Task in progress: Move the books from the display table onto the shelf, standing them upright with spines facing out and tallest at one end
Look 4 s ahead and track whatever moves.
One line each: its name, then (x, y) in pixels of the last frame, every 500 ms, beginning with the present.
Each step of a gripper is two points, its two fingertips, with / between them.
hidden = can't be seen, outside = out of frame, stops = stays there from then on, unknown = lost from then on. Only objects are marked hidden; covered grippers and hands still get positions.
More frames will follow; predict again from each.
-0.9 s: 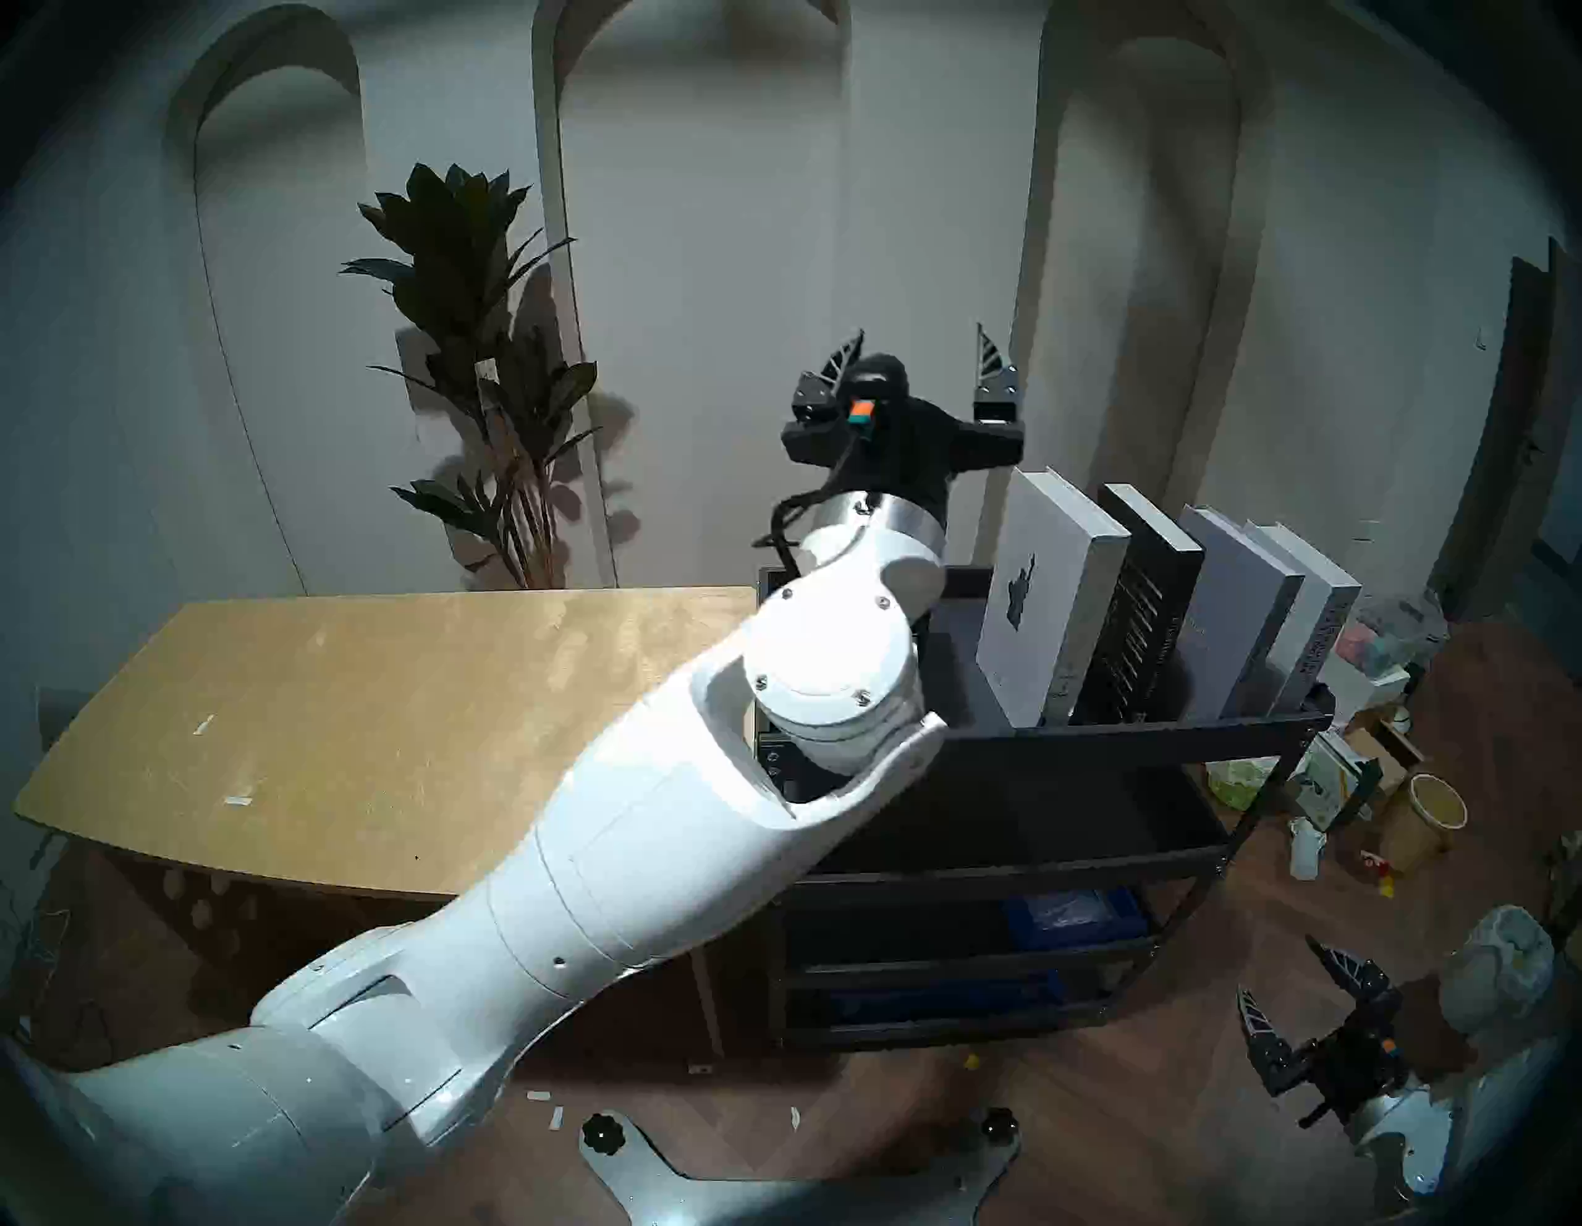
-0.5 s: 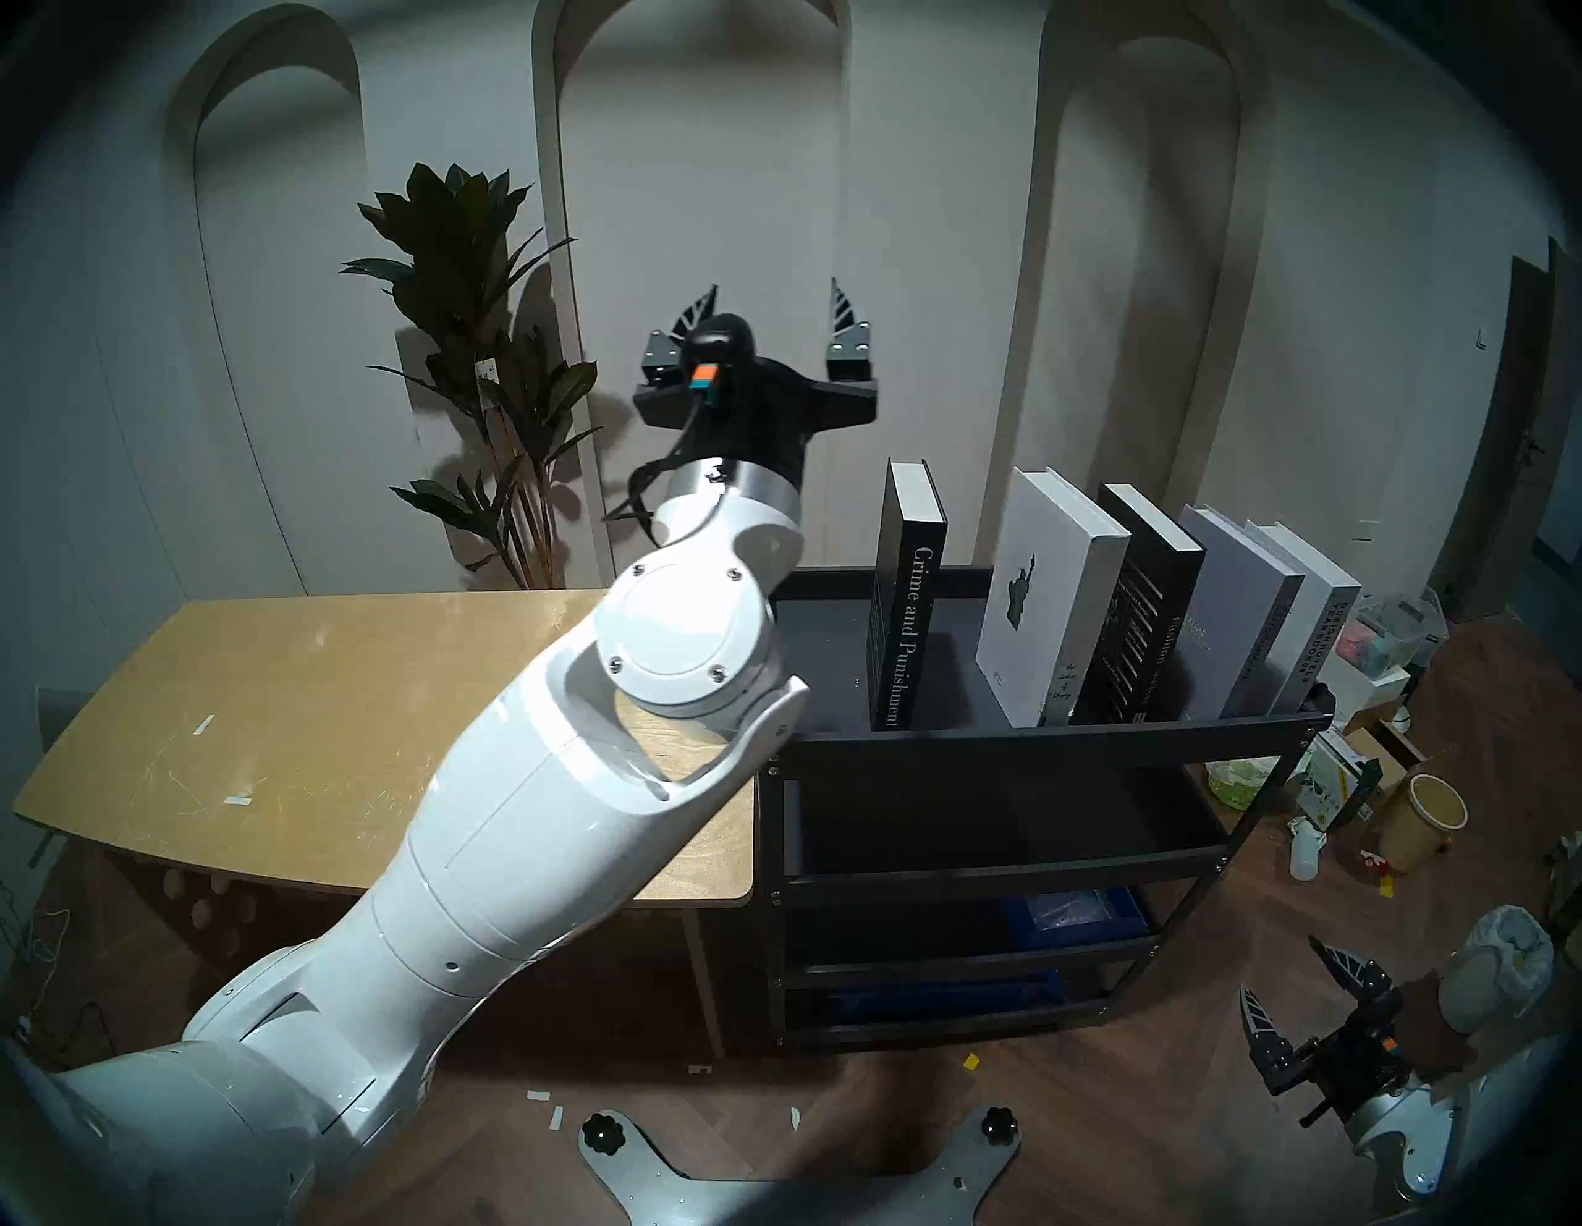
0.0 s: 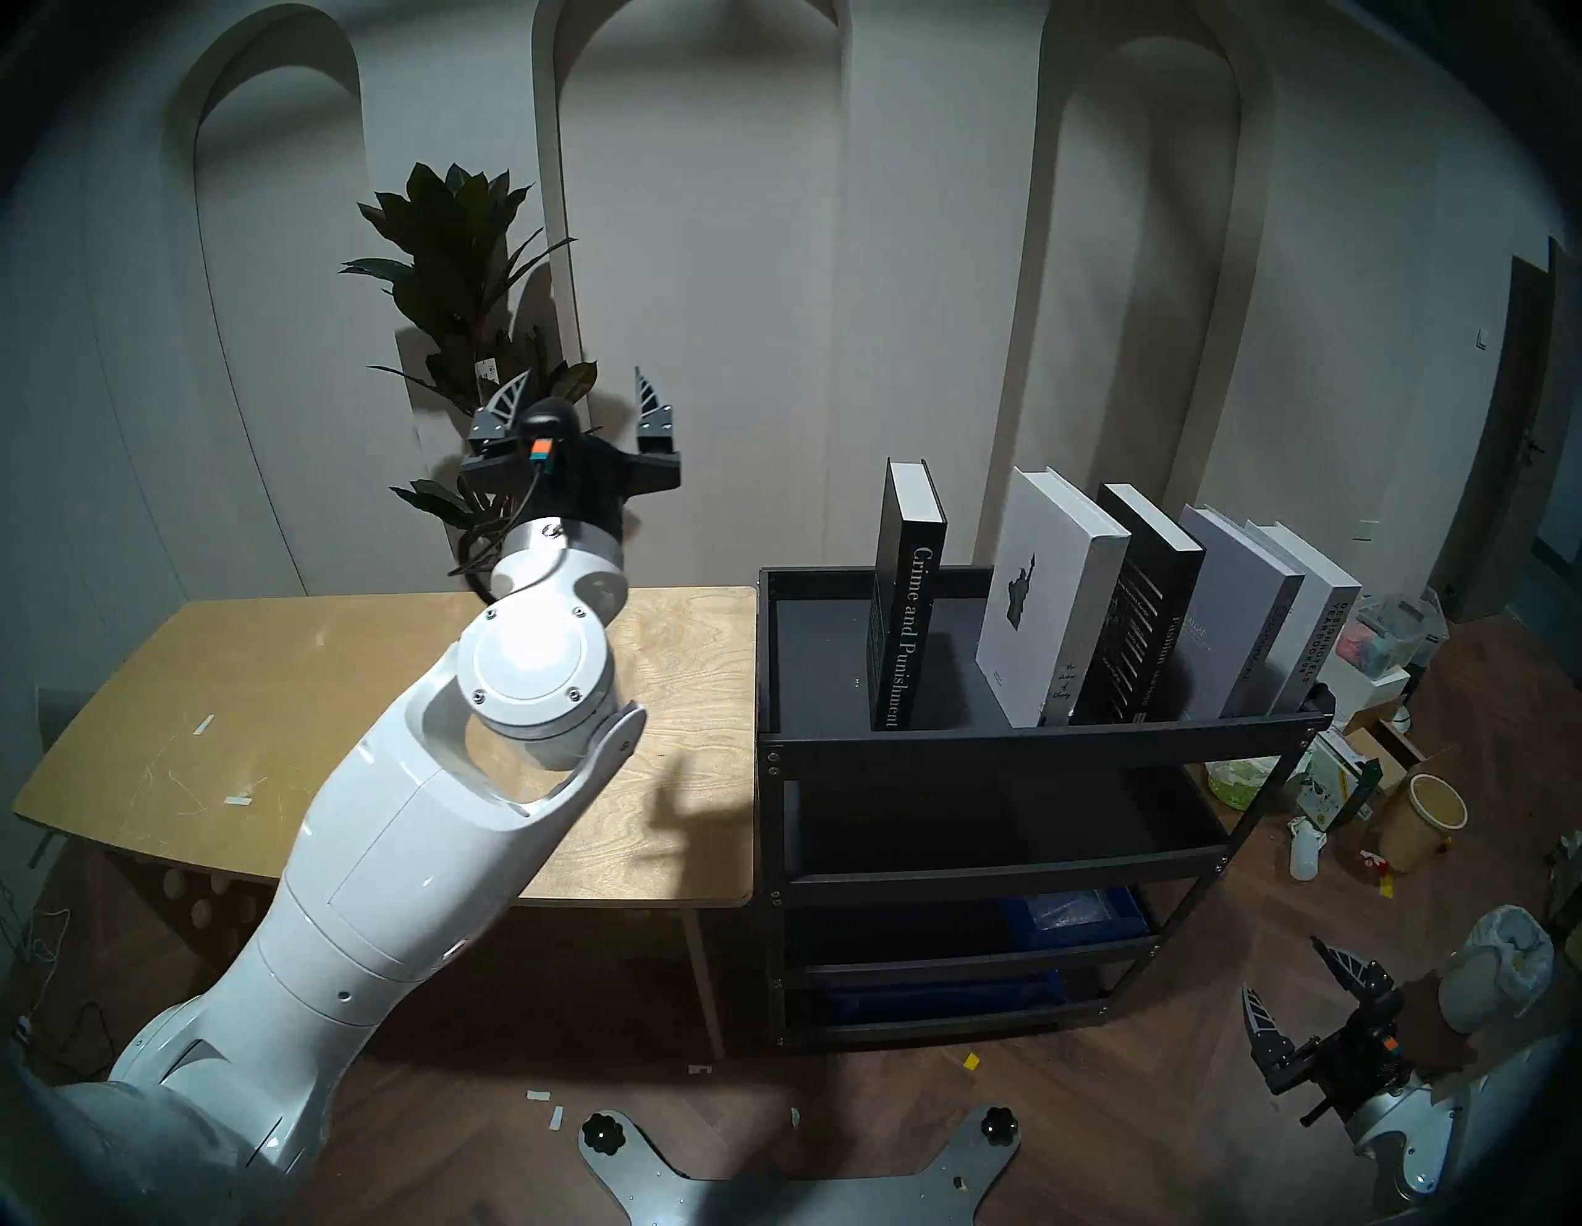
robot's left gripper: (531, 371)/(633, 370) (411, 479)/(505, 484) (403, 573)/(492, 583) (367, 691)/(448, 704) (311, 762)/(389, 772) (271, 763)/(350, 766) (253, 771)/(331, 767) (252, 780)/(327, 772) (240, 782)/(313, 774)
robot's right gripper: (1308, 943)/(1244, 981) (1311, 943)/(1246, 981) (1313, 944)/(1248, 980) (1314, 945)/(1249, 980) (1315, 946)/(1250, 981) (1330, 960)/(1267, 998) (1330, 951)/(1267, 988) (1247, 902)/(1178, 933) (1205, 903)/(1137, 937)

